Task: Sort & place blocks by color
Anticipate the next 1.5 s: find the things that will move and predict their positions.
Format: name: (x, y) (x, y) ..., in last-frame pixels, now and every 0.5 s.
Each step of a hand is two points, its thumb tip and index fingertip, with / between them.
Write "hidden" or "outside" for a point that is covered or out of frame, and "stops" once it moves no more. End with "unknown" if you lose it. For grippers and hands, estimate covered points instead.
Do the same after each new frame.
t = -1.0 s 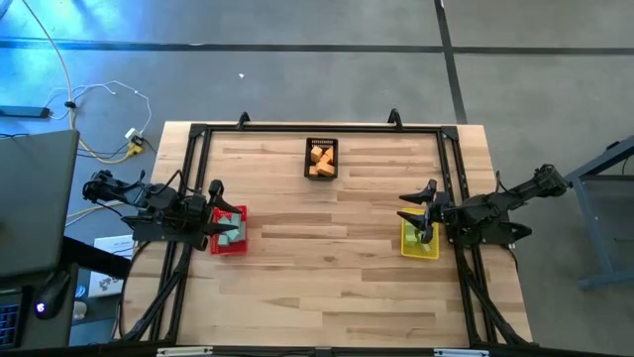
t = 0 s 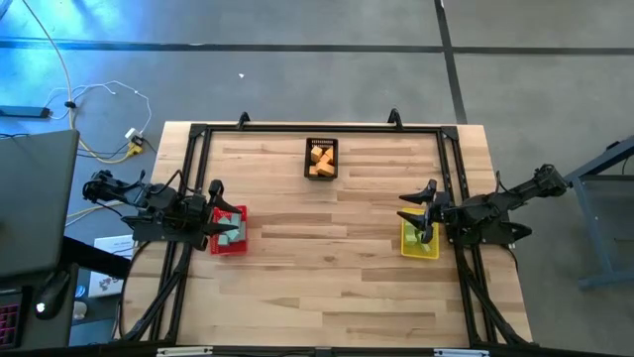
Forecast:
human hand: outside (6, 320)/(17, 310) (25, 307)/(43, 289) (27, 303)/(44, 284)

